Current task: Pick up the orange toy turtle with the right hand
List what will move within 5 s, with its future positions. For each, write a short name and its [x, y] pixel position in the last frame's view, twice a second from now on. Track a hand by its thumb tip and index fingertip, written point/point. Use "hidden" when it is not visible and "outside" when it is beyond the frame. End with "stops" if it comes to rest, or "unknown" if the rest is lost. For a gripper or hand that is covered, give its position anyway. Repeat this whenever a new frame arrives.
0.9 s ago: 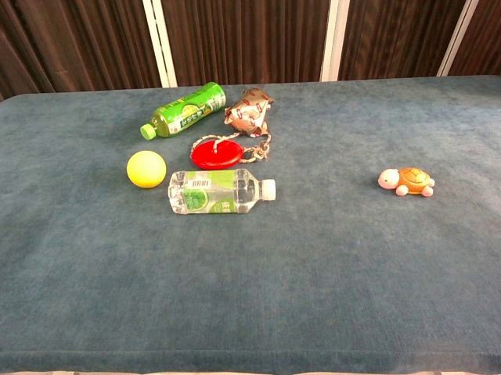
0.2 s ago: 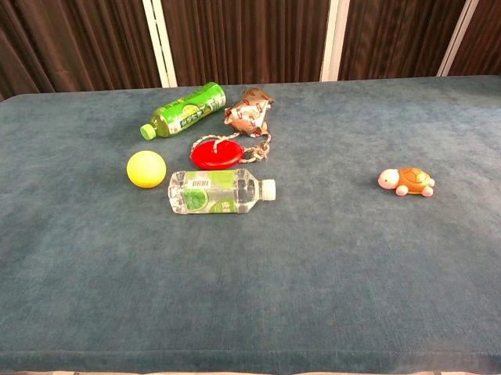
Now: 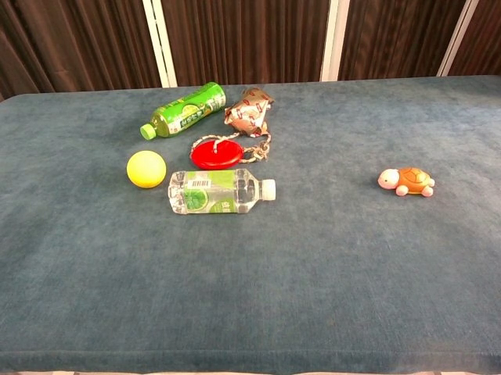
orange toy turtle: [407, 181] [407, 181] [407, 181] [407, 181] [407, 181] [409, 180] [413, 172] [414, 179] [398, 181] [391, 179] [392, 182]
right robot hand: outside [459, 173]/[448, 123] [433, 183]/[424, 139] [411, 195]/[404, 155] [398, 197]/[394, 166] [397, 192]/[395, 172] [401, 182]/[399, 165] [400, 193]/[399, 170] [404, 205]/[401, 164] [395, 202]/[391, 166] [385, 200]/[390, 171]

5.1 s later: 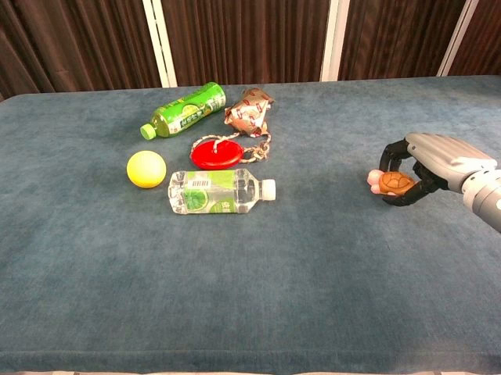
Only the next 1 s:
right robot hand: [384, 199]/[391, 173] [386, 194]/[385, 169] [403, 216]/[395, 171]

